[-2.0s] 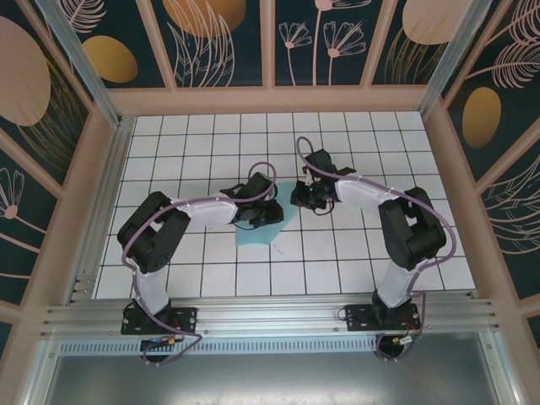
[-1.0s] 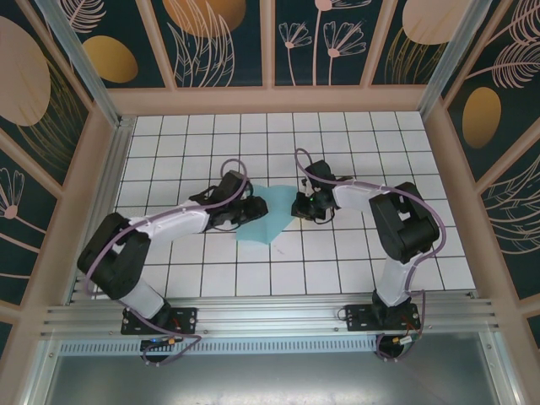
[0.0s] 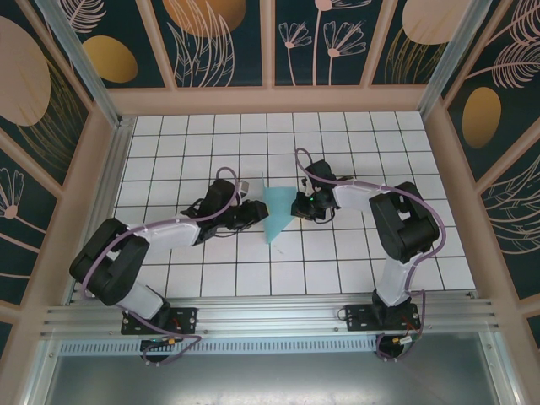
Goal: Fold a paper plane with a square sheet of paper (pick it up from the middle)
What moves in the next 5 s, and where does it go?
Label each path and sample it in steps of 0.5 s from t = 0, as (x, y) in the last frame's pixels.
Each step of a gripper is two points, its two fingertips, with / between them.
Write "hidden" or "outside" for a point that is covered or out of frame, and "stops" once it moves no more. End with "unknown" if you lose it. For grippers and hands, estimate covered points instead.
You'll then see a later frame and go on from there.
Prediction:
light blue paper sheet: (273, 208) (275, 208) (279, 205) (284, 203) (288, 201) (290, 200) (290, 198) (290, 196) (291, 195) (290, 193) (288, 190)
robot's left gripper: (263, 217)/(269, 213) (269, 217)/(274, 214) (272, 217)/(277, 215) (276, 213)/(279, 212) (286, 209)/(290, 208) (287, 207)/(294, 205) (288, 208)/(296, 205) (286, 208)/(300, 202) (286, 207)/(302, 199) (282, 204)/(298, 196) (273, 198)/(289, 189)
robot's right gripper: (293, 215)/(296, 215) (292, 213)/(297, 214) (288, 210)/(292, 212) (292, 208)/(298, 210) (295, 216)/(307, 216) (289, 226)/(308, 221) (281, 218)/(300, 214) (282, 214)/(301, 212) (278, 217)/(299, 212) (295, 207)/(306, 207) (299, 204)/(312, 205)

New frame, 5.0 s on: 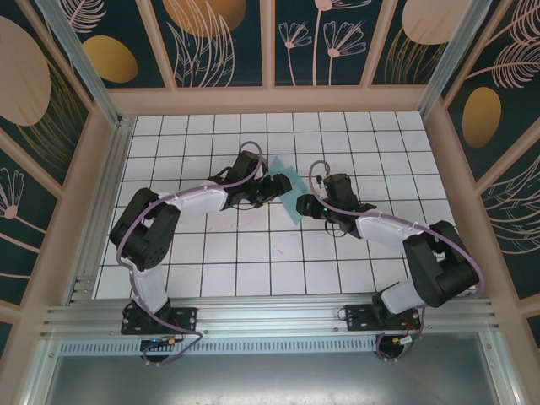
light blue paper sheet: (288, 190) (288, 190) (289, 197) (287, 204) (286, 212) (285, 218) stops
robot's left gripper: (273, 198)/(289, 189) (271, 199)/(286, 191) (264, 206)/(275, 201) (276, 219)/(280, 217) (274, 219)/(278, 217) (272, 222)/(276, 220) (272, 222)/(276, 220) (272, 222)/(276, 220) (272, 222)/(276, 221) (274, 222)/(275, 221) (267, 207)/(270, 206)
robot's right gripper: (299, 204)/(313, 205) (304, 204)/(308, 205) (306, 214)/(307, 215) (307, 234)/(307, 234) (302, 230)/(304, 231) (301, 223)/(304, 225) (302, 225)/(306, 227) (307, 224)/(308, 224) (291, 224)/(292, 224) (287, 220)/(287, 221) (287, 221)/(288, 221)

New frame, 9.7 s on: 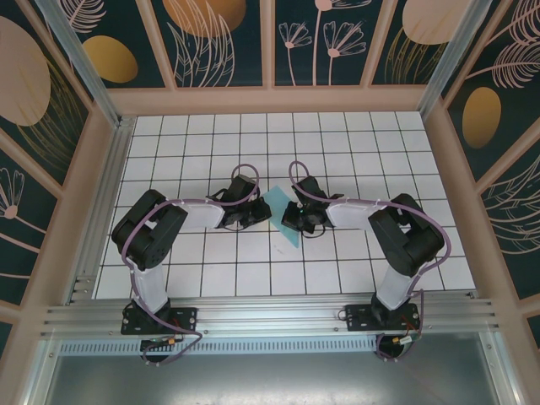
robot's left gripper: (267, 215)/(269, 215) (267, 215)/(269, 215) (267, 215)/(270, 214) (268, 221)/(273, 219) (273, 222)/(276, 221) (276, 225)/(279, 224) stops
robot's right gripper: (285, 223)/(286, 224) (284, 224)/(284, 224) (284, 224)/(285, 225) (280, 221)/(286, 225) (283, 223)/(286, 225) (284, 223)/(286, 225) (285, 224)/(286, 225) (285, 223)/(287, 224) (296, 205)/(301, 207) (298, 216)/(302, 217) (297, 218)/(301, 220)

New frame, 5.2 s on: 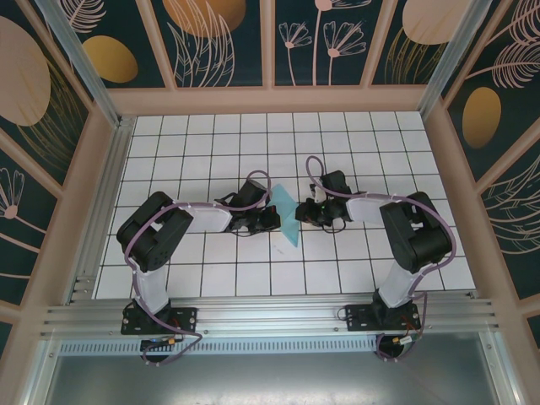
robot's right gripper: (296, 217)/(301, 219) (297, 217)/(301, 218) (296, 218)/(300, 220) (296, 220)/(300, 221) (296, 219)/(300, 221) (294, 218)/(300, 221) (296, 215)/(303, 217) (292, 204)/(299, 206) (292, 210)/(299, 211) stops

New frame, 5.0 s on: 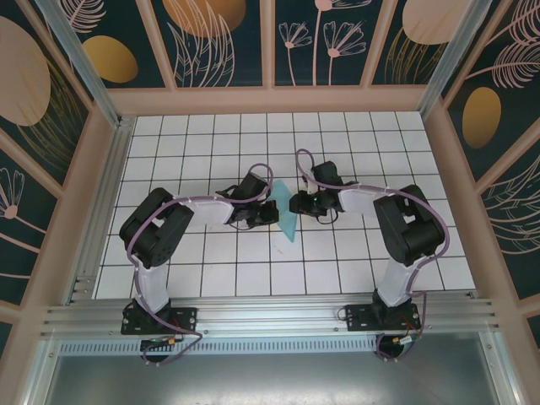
robot's left gripper: (276, 219)/(276, 219) (276, 219)/(276, 219) (276, 219)/(276, 219) (276, 219)/(277, 219) (277, 219)/(277, 219) (277, 219)/(277, 219) (277, 219)/(277, 219) (275, 204)/(279, 203) (283, 219)/(283, 219) stops
robot's right gripper: (291, 209)/(299, 210) (286, 215)/(289, 215) (286, 232)/(288, 233) (287, 236)/(289, 236) (288, 235)/(290, 236) (287, 223)/(290, 224) (289, 232)/(292, 233) stops

